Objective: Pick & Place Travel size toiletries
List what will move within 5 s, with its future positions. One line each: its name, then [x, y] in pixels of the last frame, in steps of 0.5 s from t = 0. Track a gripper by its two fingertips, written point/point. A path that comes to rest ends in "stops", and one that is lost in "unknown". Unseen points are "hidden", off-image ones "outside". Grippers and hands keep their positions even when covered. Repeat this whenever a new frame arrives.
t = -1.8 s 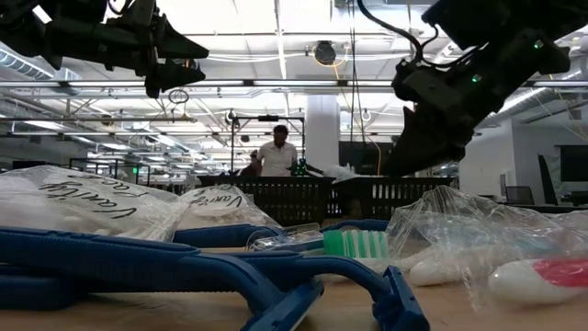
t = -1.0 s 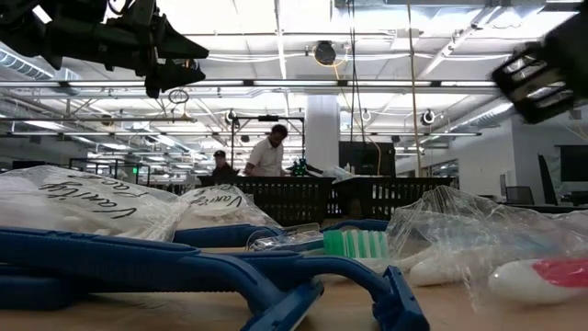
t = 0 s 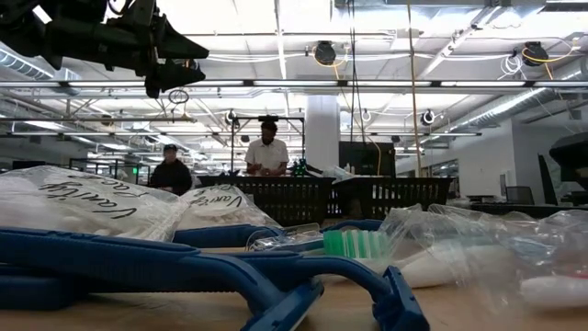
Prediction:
wrapped red and white toothbrush: [560, 285] [463, 134] [384, 103] [366, 150] [355, 178] stops
wrapped blue and white toothbrush: [493, 251] [492, 250] [492, 250] [492, 250] [491, 251] [489, 252] [487, 253] [485, 199] [483, 131] [405, 88] [372, 123]
green and white toothbrush: [446, 252] [446, 252] [446, 252] [446, 252] [445, 252] [443, 250] [441, 249] [441, 246] [441, 242] stops
robot's right gripper: outside outside [410, 109]/[412, 110] [400, 154]/[409, 156] [391, 151]/[399, 156] [540, 133]/[494, 149] outside/[560, 247] outside outside [476, 100]/[467, 111] [397, 134]/[401, 136]

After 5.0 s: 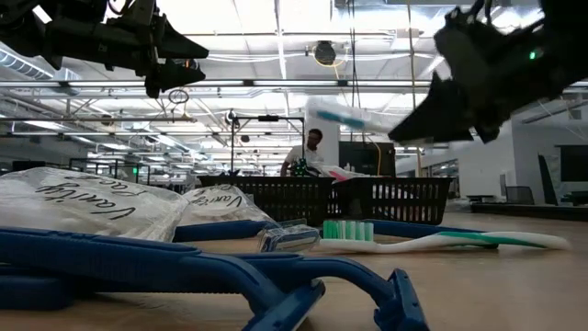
wrapped blue and white toothbrush: [372, 123] [377, 164] [367, 173] stops
green and white toothbrush: [441, 241] [441, 241] [441, 241] [441, 241] [441, 241] [440, 241] [465, 188] [408, 225] [392, 238] [392, 238] [408, 238]
blue disposable razor: [408, 232] [408, 232] [408, 232] [408, 232] [408, 232] [408, 232] [408, 232] [384, 229] [379, 228] stops
robot's right gripper: [397, 134]/[401, 136] [407, 158]/[416, 161] [386, 146]/[399, 153] [486, 134]/[452, 148] [556, 232]/[517, 229] [533, 248]/[518, 245] [556, 142]/[554, 143] [455, 91]/[455, 92] [457, 156]/[418, 160] [451, 241]/[420, 234] [444, 242]/[441, 241]

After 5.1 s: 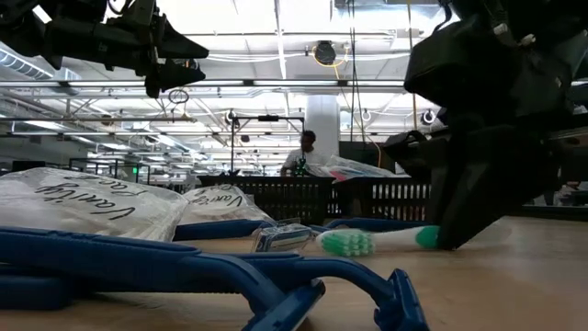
green and white toothbrush: [412, 238] [355, 74] [381, 117] [384, 149] [371, 166] hidden hidden hidden hidden hidden hidden
blue disposable razor: [379, 228] [379, 228] [379, 228] [379, 228] [379, 228] [379, 228] [379, 228] [388, 228] [399, 227] [349, 85] [342, 24]
robot's left gripper: [208, 75]/[210, 54] [208, 75]/[210, 54] [208, 75]/[210, 54] [208, 75]/[210, 54] [208, 75]/[210, 54] [208, 75]/[210, 54] [208, 75]/[210, 54] [208, 75]/[210, 54] [208, 72]/[211, 49] [209, 74]/[211, 51] [253, 45]/[250, 22]
robot's right gripper: [438, 225]/[435, 224] [360, 80]/[360, 81] [395, 132]/[395, 133] [390, 144]/[391, 145] [376, 158]/[378, 159] [368, 130]/[376, 137] [401, 135]/[388, 141] [424, 223]/[405, 218] [430, 233]/[427, 233] [379, 100]/[377, 102] [352, 29]/[351, 31]

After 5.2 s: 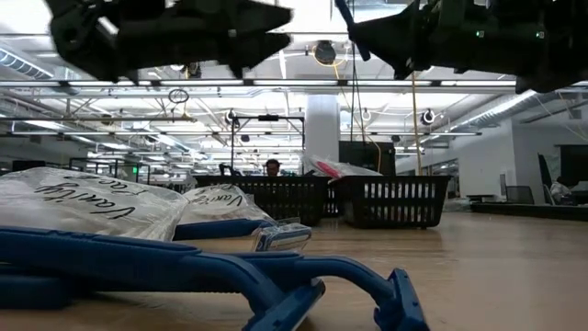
blue disposable razor: [351, 23] [351, 22] [342, 16] [280, 79] [268, 133] [270, 161] hidden hidden hidden hidden hidden
robot's left gripper: [294, 35]/[294, 12] [356, 14]/outside outside [283, 73]/[284, 72] [278, 162]/[279, 161] [274, 164]/[284, 160] [266, 171]/[282, 166] [273, 111]/[285, 100] [261, 97]/[234, 70] [253, 198]/[222, 187] [255, 262]/[231, 272]
robot's right gripper: [352, 35]/[352, 36] [353, 31]/[352, 33] [351, 36]/[351, 38] [363, 85]/[365, 93] [369, 87]/[371, 93] [370, 88]/[371, 95] [370, 91]/[372, 97] [377, 65]/[363, 77] [376, 38]/[358, 51] [380, 50]/[361, 61] [380, 51]/[362, 61]

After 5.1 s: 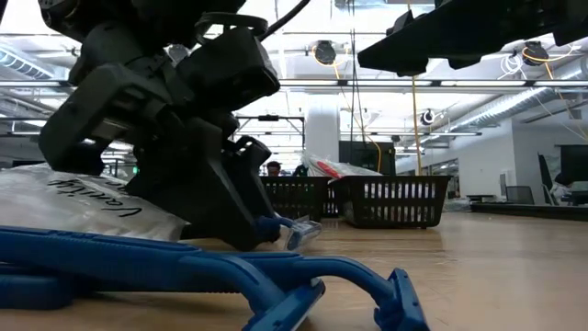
blue razor with clear cap: [239, 230] [243, 131] hidden hidden [316, 20] [323, 21] [332, 26] [340, 37] [336, 74] hidden hidden
clear bag labelled Vanity Pack: [85, 209] [73, 191] [64, 215] stops
robot's left gripper: [256, 259]/[234, 269] [264, 139]/[260, 137] outside outside outside outside outside outside [298, 35]/[300, 32] [229, 108]/[231, 109] [225, 112]/[228, 113]
robot's right gripper: [380, 51]/[362, 62] [381, 53]/[362, 64] [351, 62]/[348, 69] [320, 41]/[324, 54] [318, 35]/[321, 50] [319, 41]/[322, 54] [321, 49]/[322, 54] [324, 69]/[325, 70] [324, 106]/[324, 107] [286, 135]/[287, 136] [283, 154]/[289, 156]

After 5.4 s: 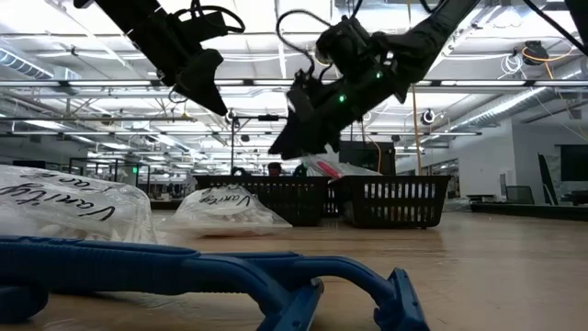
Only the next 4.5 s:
blue disposable razor: [156, 274] [156, 274] [156, 274] [156, 274] [171, 265] [192, 255] [216, 248] [217, 249] [211, 245] [196, 241]
blue disposable razor: [241, 278] [241, 278] [241, 278] [241, 278] [249, 268] [262, 255] [279, 243] [276, 223] [305, 218] [342, 246]
clear bag labelled Vanity Pack: [64, 215] [64, 215] [64, 215] [64, 215] [69, 216] [75, 217] [81, 216] [82, 215] [81, 212] [79, 208]
robot's left gripper: [225, 113]/[228, 114] [227, 119]/[230, 119] [231, 118]/[230, 114] [167, 111]/[148, 94] [100, 234]/[54, 232] [155, 260]/[136, 264] [195, 253]/[156, 265] [193, 277]/[163, 293] [176, 287]/[173, 289] [238, 111]/[236, 110]
robot's right gripper: [282, 149]/[292, 154] [283, 56]/[279, 77] [337, 39]/[316, 60] [356, 46]/[334, 64] [354, 67]/[337, 83] [370, 103]/[352, 114] [365, 92]/[348, 105] [366, 93]/[349, 106] [366, 94]/[349, 107] [368, 89]/[351, 102]

